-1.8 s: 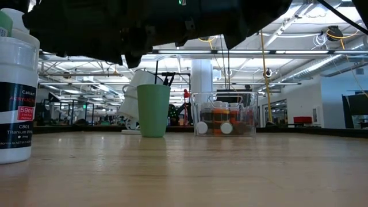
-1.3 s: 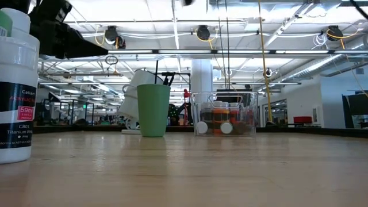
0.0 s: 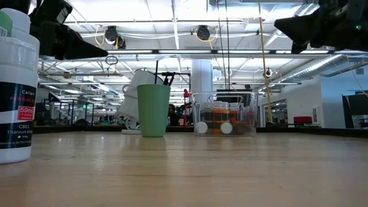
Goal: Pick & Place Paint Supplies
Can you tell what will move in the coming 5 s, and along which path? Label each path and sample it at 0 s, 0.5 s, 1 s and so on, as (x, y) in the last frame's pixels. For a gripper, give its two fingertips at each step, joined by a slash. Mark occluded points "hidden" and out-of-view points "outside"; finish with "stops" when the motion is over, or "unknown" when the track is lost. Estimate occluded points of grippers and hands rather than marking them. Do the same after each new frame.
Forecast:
robot's left gripper: (108, 52)/(108, 52) (115, 30)/(115, 30) outside outside outside outside outside outside outside outside outside
robot's right gripper: (272, 13)/(272, 13) (285, 11)/(285, 11) (283, 27)/(283, 27) (282, 32)/(282, 33) (281, 36)/(281, 36) stops

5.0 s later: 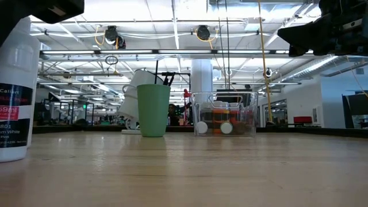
green paint bottle: hidden hidden hidden hidden (210, 42) (210, 94) (210, 102) (210, 110) (212, 118) (213, 120) (214, 121)
robot's left gripper: outside outside outside outside (209, 37)/(212, 33) (206, 83)/(208, 81) (203, 89)/(206, 89) (204, 100)/(207, 100) (203, 108)/(206, 109) (206, 103)/(210, 104) (199, 78)/(201, 78)

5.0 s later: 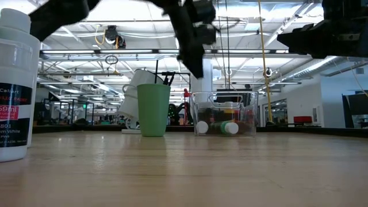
robot's left gripper: (199, 78)/(201, 78) (164, 9)/(164, 8) (119, 21)/(119, 21) (108, 39)/(108, 39) (108, 47)/(108, 46) (111, 51)/(110, 51) stops
robot's right gripper: (280, 45)/(280, 45) (280, 44)/(280, 44) (280, 45)/(280, 45) (276, 43)/(276, 44) (274, 46)/(274, 46) (274, 46)/(274, 46) (274, 46)/(274, 46) (274, 46)/(274, 46) (274, 45)/(274, 45) (274, 46)/(274, 46) (271, 49)/(271, 49)

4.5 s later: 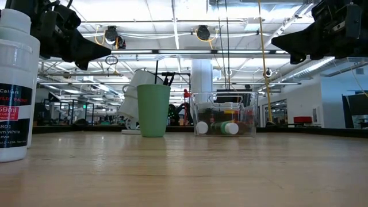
robot's right gripper: (274, 46)/(274, 46) (271, 49)/(271, 49) (272, 62)/(272, 62) (270, 58)/(270, 58) (266, 35)/(266, 35) (263, 58)/(263, 58) (258, 22)/(258, 22) (254, 33)/(254, 33) (253, 37)/(253, 37) (253, 44)/(253, 44) (253, 45)/(253, 45)

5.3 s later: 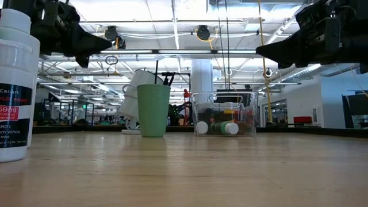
white paint bottle with black label: (11, 101) (11, 101) (11, 101) (11, 101) (11, 101) (11, 101) (11, 101) (11, 101) (12, 101) (13, 101) (47, 80)
robot's left gripper: (112, 42)/(111, 42) outside (116, 6)/(115, 6) (85, 27)/(78, 21) (73, 21)/outside (42, 52)/outside (43, 71)/outside (42, 71)/outside (34, 69)/outside (33, 67)/outside (62, 33)/(38, 20)

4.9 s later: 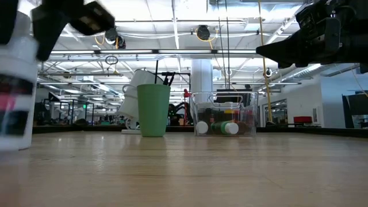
white paint bottle with black label: (13, 95) (183, 20) (219, 78) (212, 98) (208, 107) (208, 110) (209, 112) stops
robot's left gripper: (36, 54)/(7, 43) (180, 2)/outside (214, 65)/(217, 64) (210, 88)/(212, 87) (207, 98)/(209, 98) (208, 101)/(211, 102) (215, 92)/(218, 93) (148, 12)/(150, 10) outside (118, 31)/(118, 31) (101, 27)/(101, 27)

